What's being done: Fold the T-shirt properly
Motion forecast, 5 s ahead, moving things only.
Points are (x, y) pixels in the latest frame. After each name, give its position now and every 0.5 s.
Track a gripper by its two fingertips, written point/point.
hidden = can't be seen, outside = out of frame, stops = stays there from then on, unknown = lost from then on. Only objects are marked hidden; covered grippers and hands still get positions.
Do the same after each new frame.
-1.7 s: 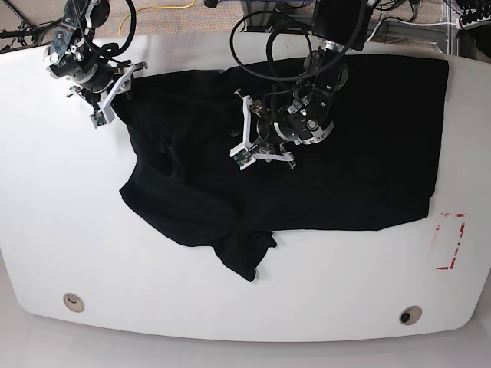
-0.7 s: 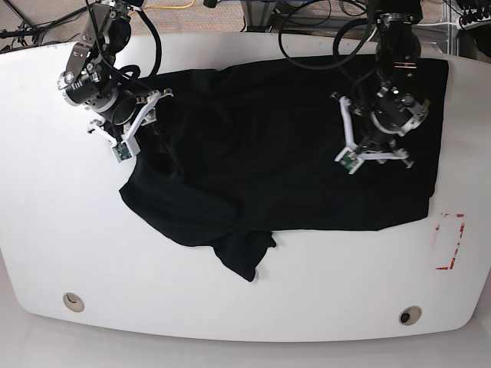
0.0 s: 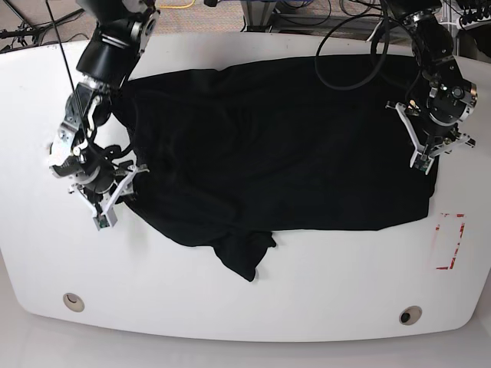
black T-shirt: (284, 150) (284, 150) (284, 150) (284, 150) (284, 150) (284, 150) (283, 150) (277, 153) (270, 158) (266, 151) (262, 140)
robot's left gripper: (423, 153)/(410, 148) (431, 146)/(418, 141) (453, 161)/(440, 158) (468, 194)/(439, 193) (440, 205)/(414, 208) (434, 208)/(409, 215) (417, 212)/(415, 212) (424, 225)/(422, 225) (431, 221)/(429, 221) (442, 204)/(440, 203) (449, 166)/(447, 165)
robot's right gripper: (137, 197)/(122, 200) (152, 215)/(126, 219) (154, 210)/(145, 211) (153, 207)/(147, 207) (153, 205)/(148, 206) (153, 205)/(147, 205) (149, 205)/(148, 205) (130, 220)/(129, 220) (116, 217)/(115, 217) (109, 201)/(108, 202) (101, 166)/(100, 166)

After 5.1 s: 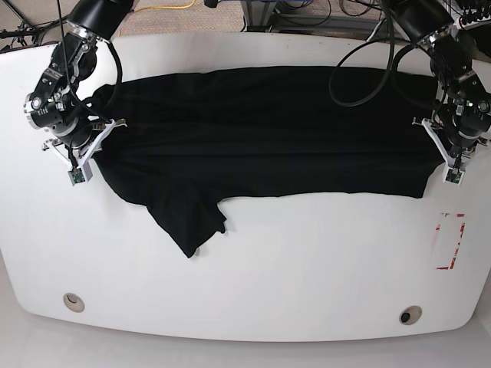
black T-shirt: (261, 138) (264, 131) (265, 127) (270, 124) stops
robot's left gripper: (449, 159)/(447, 158) (450, 133)/(448, 132) (448, 123)/(444, 122) (455, 121)/(433, 112) (470, 162)/(445, 154) (467, 188)/(444, 182) (441, 181)/(420, 178) (430, 185)/(409, 183) (430, 184)/(409, 182) (428, 184)/(408, 181) (419, 182)/(411, 181)
robot's right gripper: (102, 160)/(101, 160) (111, 136)/(110, 136) (113, 128)/(112, 128) (128, 116)/(104, 121) (120, 145)/(94, 149) (118, 168)/(91, 173) (139, 177)/(116, 180) (157, 176)/(135, 179) (162, 190)/(141, 191) (179, 211)/(159, 212) (201, 214)/(181, 217)

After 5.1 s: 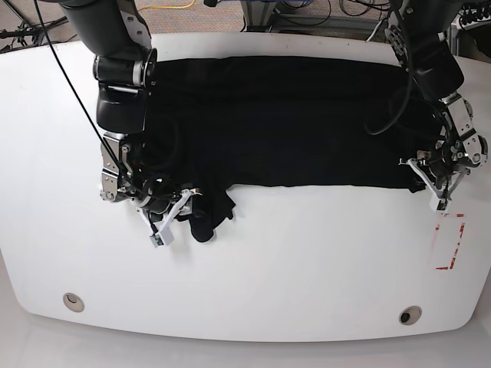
black T-shirt: (272, 127) (272, 127) (270, 135) (269, 143) (270, 146) (268, 148) stops
robot's left gripper: (417, 182)/(412, 182) (416, 183)/(415, 183) (436, 194)/(434, 193) (443, 204)/(442, 204) (445, 207)/(443, 206) (420, 224)/(419, 224) (407, 219)/(399, 217) (404, 233)/(403, 233) (427, 237)/(408, 235) (422, 213)/(399, 212) (423, 201)/(401, 196)
robot's right gripper: (204, 215)/(187, 217) (190, 214)/(190, 214) (153, 231)/(152, 231) (130, 226)/(129, 226) (133, 192)/(132, 192) (132, 204)/(131, 204) (141, 204)/(140, 204) (140, 203)/(139, 203) (139, 203)/(138, 204) stops

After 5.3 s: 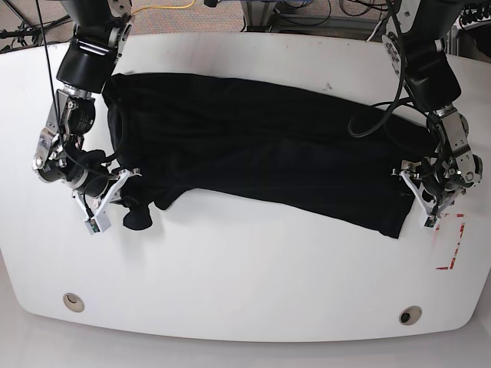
black T-shirt: (265, 147) (265, 147) (265, 147) (265, 148) (263, 150) (259, 158) (261, 146) (264, 133) (265, 127) stops
robot's left gripper: (422, 202)/(399, 196) (408, 220)/(387, 218) (418, 226)/(398, 228) (405, 230)/(384, 231) (388, 231)/(387, 231) (405, 238)/(404, 238) (414, 222)/(413, 221) (416, 209)/(415, 208) (419, 198)/(418, 198) (434, 188)/(414, 179) (460, 225)/(436, 215)
robot's right gripper: (137, 205)/(136, 206) (137, 205)/(136, 206) (137, 205)/(136, 205) (138, 205)/(136, 206) (136, 206)/(136, 206) (119, 220)/(119, 221) (117, 189)/(116, 190) (130, 134)/(129, 134) (141, 116)/(140, 116) (158, 88)/(129, 95) (140, 114)/(115, 124)

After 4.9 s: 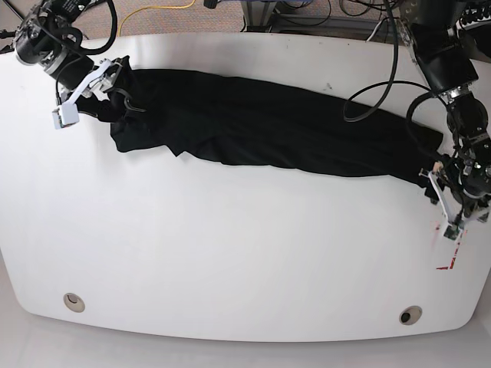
black T-shirt: (267, 125) (267, 125) (267, 125) (263, 132) (259, 140) stops
robot's left gripper: (455, 212)/(432, 201) (444, 215)/(420, 204) (418, 169)/(411, 165) (425, 147)/(417, 144) (415, 142)/(407, 139) (412, 141)/(404, 139) (411, 141)/(403, 138) stops
robot's right gripper: (142, 111)/(117, 121) (173, 125)/(150, 135) (174, 115)/(166, 118) (156, 124)/(149, 127) (132, 140)/(124, 143) (143, 161)/(135, 164) (192, 154)/(184, 157) (188, 155)/(179, 158) (114, 184)/(106, 186) (139, 187)/(131, 190) (189, 147)/(181, 150)

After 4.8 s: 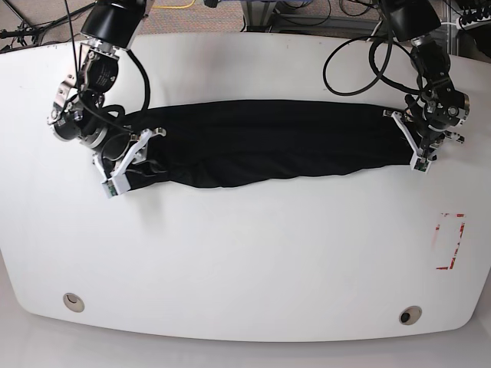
robot's left gripper: (408, 143)/(400, 140) (408, 143)/(400, 140) (408, 143)/(400, 140) (409, 143)/(401, 141) (408, 143)/(401, 141) (408, 143)/(401, 141) (408, 143)/(401, 141) (407, 144)/(400, 142) (402, 146)/(394, 143) (403, 151)/(396, 148) (405, 155)/(397, 153)
robot's right gripper: (166, 170)/(158, 172) (193, 137)/(185, 140) (168, 154)/(160, 158) (144, 140)/(136, 143) (114, 149)/(105, 152) (143, 189)/(134, 192) (139, 181)/(131, 182) (127, 185)/(121, 185) (116, 184)/(109, 184) (111, 190)/(103, 192) (143, 158)/(134, 160)

